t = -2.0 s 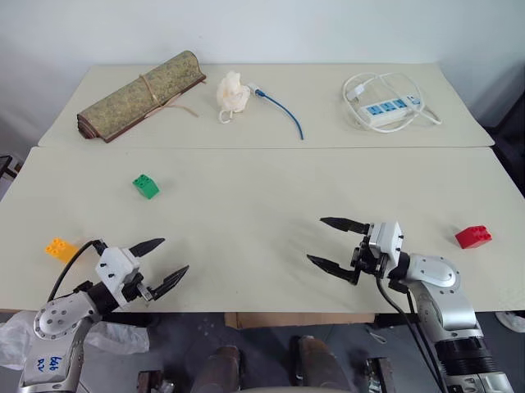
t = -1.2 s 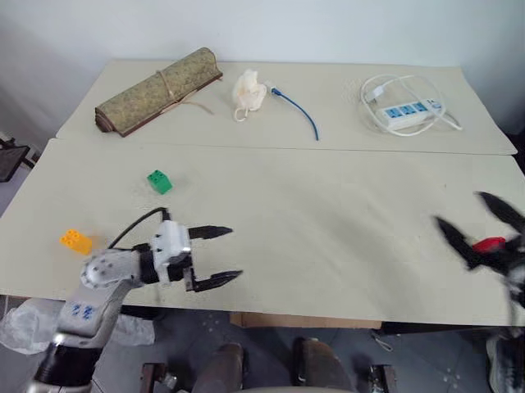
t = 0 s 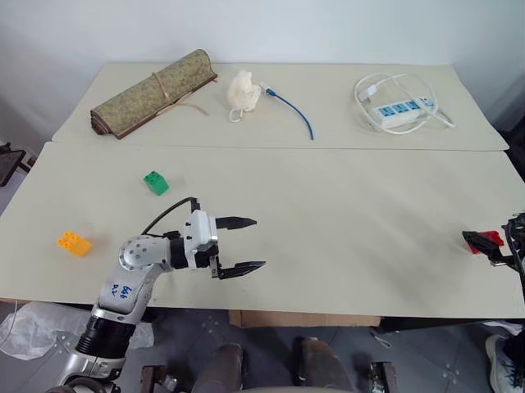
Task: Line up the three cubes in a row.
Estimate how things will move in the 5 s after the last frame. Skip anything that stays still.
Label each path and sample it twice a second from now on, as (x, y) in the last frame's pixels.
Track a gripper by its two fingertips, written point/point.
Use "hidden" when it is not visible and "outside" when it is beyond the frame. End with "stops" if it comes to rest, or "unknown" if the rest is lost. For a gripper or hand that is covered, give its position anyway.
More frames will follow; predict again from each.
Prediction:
red toy brick: (486, 242) (468, 230) (330, 219) (316, 226) (311, 230) stops
yellow toy brick: (75, 244) (70, 248) (70, 246) (68, 246) (65, 248) (68, 245) (71, 245) stops
left gripper: (258, 222)/(267, 262) (247, 214)/(259, 254) (207, 223)/(227, 255) (168, 227)/(196, 252) (123, 234)/(160, 249) (84, 242)/(129, 241) (115, 185)/(160, 182) (131, 182)/(167, 175) (143, 179)/(171, 171) (142, 182)/(174, 177) (146, 181)/(183, 183)
right gripper: (498, 223)/(462, 232) (468, 218)/(452, 223) (316, 210)/(317, 228) (313, 210)/(314, 236) (322, 203)/(321, 241) (336, 202)/(330, 243) (367, 191)/(353, 231) (363, 192)/(349, 233) (359, 196)/(346, 237) (358, 199)/(345, 238) (356, 202)/(343, 240)

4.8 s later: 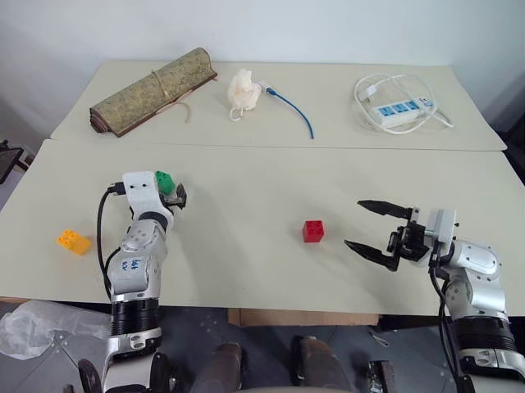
green toy brick: (163, 183) (163, 182) (172, 180) (218, 205) (253, 224) (262, 229) (262, 229) (263, 230) (260, 231) stops
yellow toy brick: (74, 242) (72, 243) (70, 245) (70, 245) (73, 243) (73, 243) (70, 244) (71, 243) (67, 246) (64, 249) (91, 246)
left gripper: (144, 183)/(181, 183) (150, 178)/(185, 183) (163, 179)/(182, 182) (214, 197)/(224, 212) (251, 212)/(256, 232) (265, 214)/(265, 241) (194, 195)/(211, 224) (61, 255)/(105, 255) (14, 274)/(64, 264) (42, 246)/(87, 249) (87, 240)/(121, 247)
right gripper: (357, 202)/(344, 241) (355, 202)/(342, 240) (356, 205)/(341, 243) (381, 213)/(364, 251) (390, 222)/(371, 262) (388, 222)/(368, 262) (359, 216)/(347, 261) (327, 215)/(324, 266) (317, 211)/(315, 264) (316, 207)/(312, 259) (323, 210)/(318, 260)

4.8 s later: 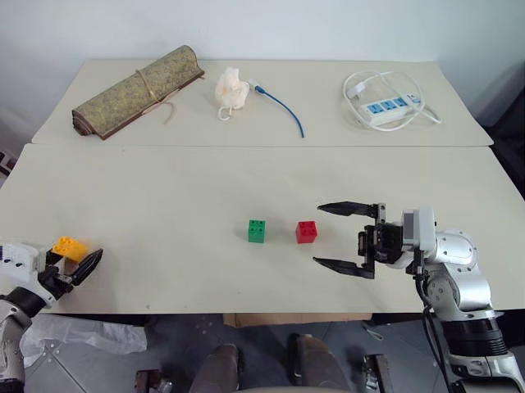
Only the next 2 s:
yellow toy brick: (70, 250) (124, 240) (178, 231) (212, 223) (212, 225)
left gripper: (64, 244)/(103, 249) (122, 233)/(148, 244) (180, 222)/(193, 239) (217, 212)/(222, 235) (219, 205)/(218, 237)
right gripper: (317, 207)/(313, 258) (333, 215)/(325, 263) (349, 222)/(338, 268) (358, 226)/(347, 271) (358, 224)/(347, 269)

